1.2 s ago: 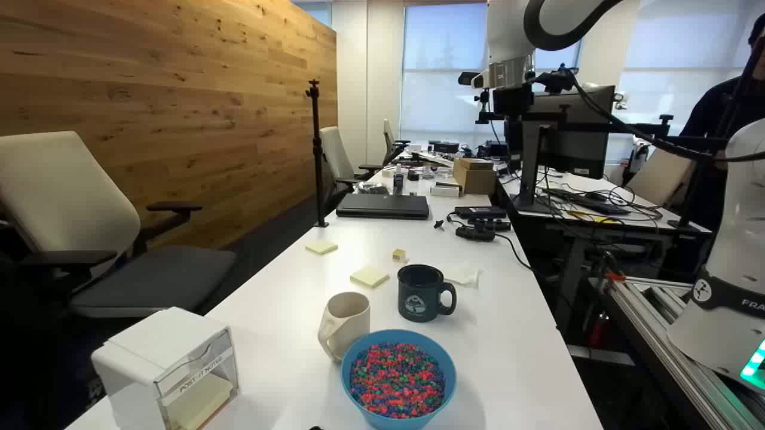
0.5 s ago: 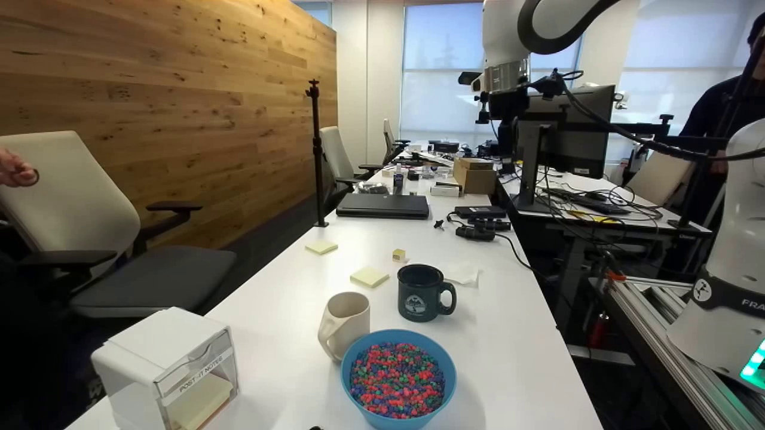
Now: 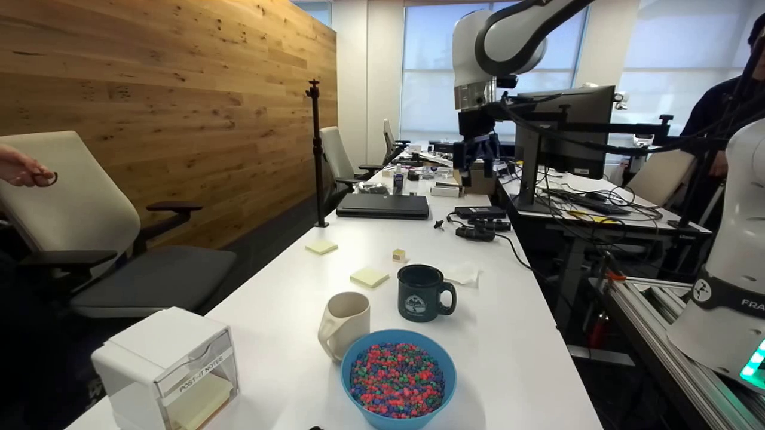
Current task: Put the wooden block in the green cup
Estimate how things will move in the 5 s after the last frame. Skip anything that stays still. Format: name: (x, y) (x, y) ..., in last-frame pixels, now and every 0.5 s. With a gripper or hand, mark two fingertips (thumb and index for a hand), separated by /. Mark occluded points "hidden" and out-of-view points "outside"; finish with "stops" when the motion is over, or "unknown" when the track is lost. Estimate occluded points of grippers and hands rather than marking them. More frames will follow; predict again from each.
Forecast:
human hand: (41, 171)/(53, 178) (33, 177)/(46, 185) (30, 178)/(42, 186) (25, 178)/(36, 186) (20, 177)/(31, 184) (37, 166)/(50, 174) (45, 161)/(59, 170) (28, 174)/(42, 185) (13, 186)/(22, 195) (7, 192)/(12, 199) outside
gripper: (489, 177)/(469, 186) (463, 175)/(437, 181) (458, 190)/(430, 194) (456, 195)/(427, 198) (455, 199)/(425, 201) (445, 220)/(416, 220) (439, 229)/(411, 229) (425, 234)/(398, 233) (412, 240)/(385, 239) (414, 247)/(386, 247) (415, 249)/(387, 249)

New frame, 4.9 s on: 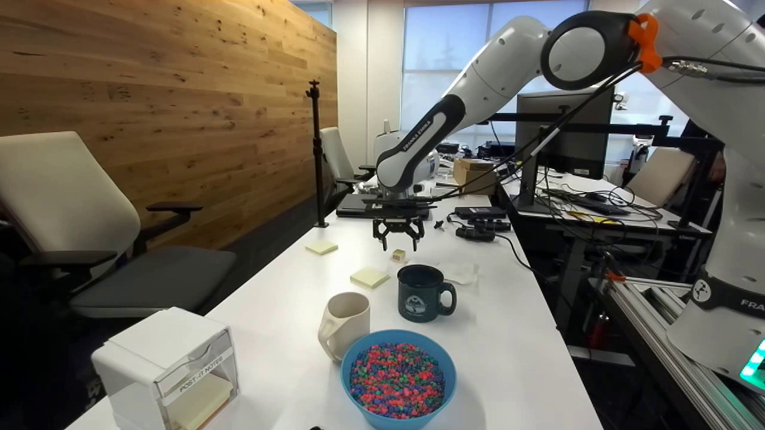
small wooden block: (399, 254) (399, 254) (399, 254) (399, 254) (396, 246) (399, 233) (412, 227) (419, 237) (422, 252) (424, 269) (426, 286)
gripper: (415, 249)/(387, 249) (415, 252)/(388, 252) (411, 253)/(384, 253) (408, 257)/(387, 257) (400, 256)/(390, 255) (404, 235)/(394, 235) (420, 229)/(408, 229) (425, 239)/(412, 241) (431, 254)/(417, 256) (430, 260)/(417, 262) (438, 258)/(408, 263)

